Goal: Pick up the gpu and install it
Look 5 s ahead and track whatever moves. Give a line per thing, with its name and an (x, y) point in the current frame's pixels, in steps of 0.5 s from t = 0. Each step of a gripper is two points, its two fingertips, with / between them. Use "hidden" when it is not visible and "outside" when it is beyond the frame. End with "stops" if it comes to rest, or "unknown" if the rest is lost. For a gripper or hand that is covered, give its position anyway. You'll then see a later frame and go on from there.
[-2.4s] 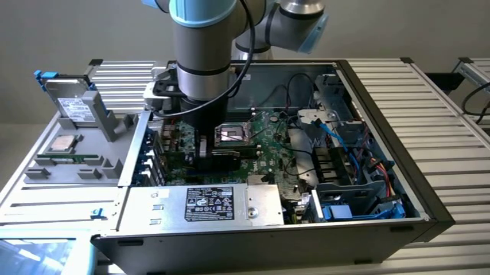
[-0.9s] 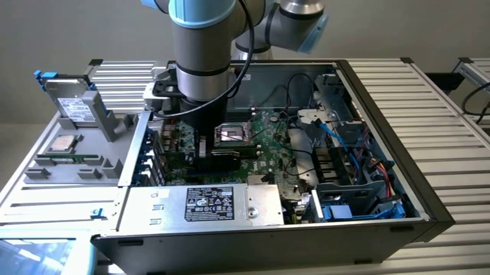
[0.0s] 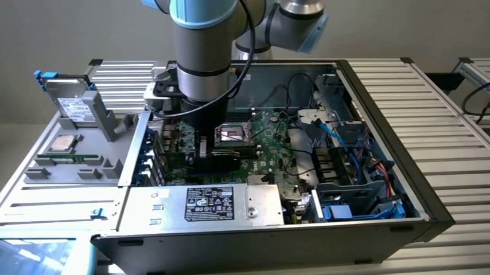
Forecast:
gripper: (207, 161)/(206, 168) (207, 161)/(207, 168) (207, 159)/(206, 170) (206, 153)/(206, 166) (205, 146)/(204, 159) (204, 138)/(203, 151) (204, 137)/(203, 150) (204, 137)/(203, 150) (204, 137)/(203, 150) (204, 141)/(203, 147) (205, 143)/(205, 144)

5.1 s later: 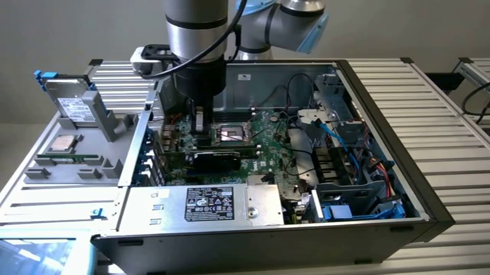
gripper: (205, 143)/(205, 144) (201, 145)/(201, 145) (197, 145)/(197, 146) (195, 146)/(195, 147) (196, 148)/(196, 149) (197, 150)/(197, 151) (197, 152)/(197, 153) (197, 150)/(197, 151) (201, 144)/(201, 145) (210, 143)/(210, 144) (212, 147)/(212, 147)

